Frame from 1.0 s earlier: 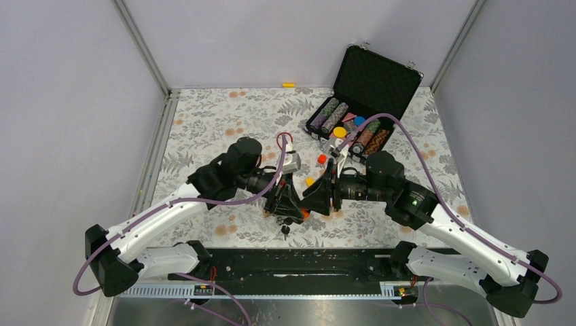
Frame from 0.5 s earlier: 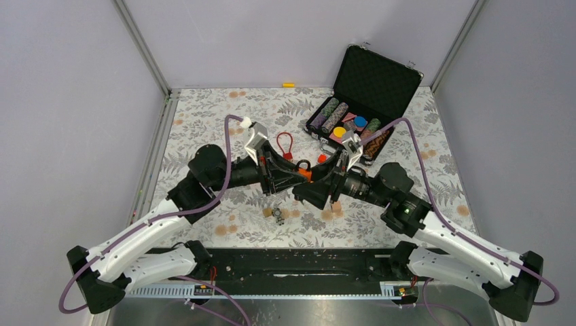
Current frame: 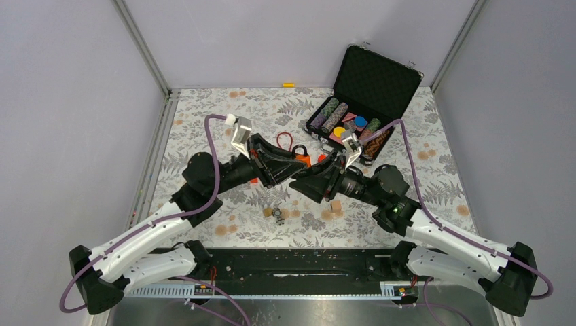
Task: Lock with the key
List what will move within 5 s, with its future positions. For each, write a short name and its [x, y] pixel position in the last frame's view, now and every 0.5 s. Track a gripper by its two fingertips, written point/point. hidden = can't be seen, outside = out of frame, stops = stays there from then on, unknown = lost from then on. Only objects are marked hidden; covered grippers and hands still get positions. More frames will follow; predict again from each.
orange padlock: [302, 158] [296, 156] [294, 157] [287, 161] [264, 139] [315, 174] [333, 188] [339, 191] stops
black-headed keys: hidden [295, 191] [294, 189] [299, 201] [305, 207] [343, 192] [347, 196] [347, 201] stops
robot's left gripper: [305, 158]/[306, 161] [300, 155]/[301, 159] [299, 156]/[300, 160] [295, 165]/[297, 169] [265, 136]/[267, 139] [313, 175]/[316, 175] [335, 190]/[338, 190] [329, 189]/[342, 189] [298, 160]/[321, 163] [208, 152]/[234, 156] [186, 161]/[212, 165]
robot's right gripper: [290, 182]/[292, 174] [290, 180]/[290, 177] [289, 180]/[289, 178] [292, 192]/[292, 192] [300, 206]/[300, 206] [345, 177]/[345, 177] [347, 189]/[347, 189] [344, 191]/[352, 194] [364, 169]/[384, 178] [433, 169]/[455, 186] [484, 186]/[503, 207]

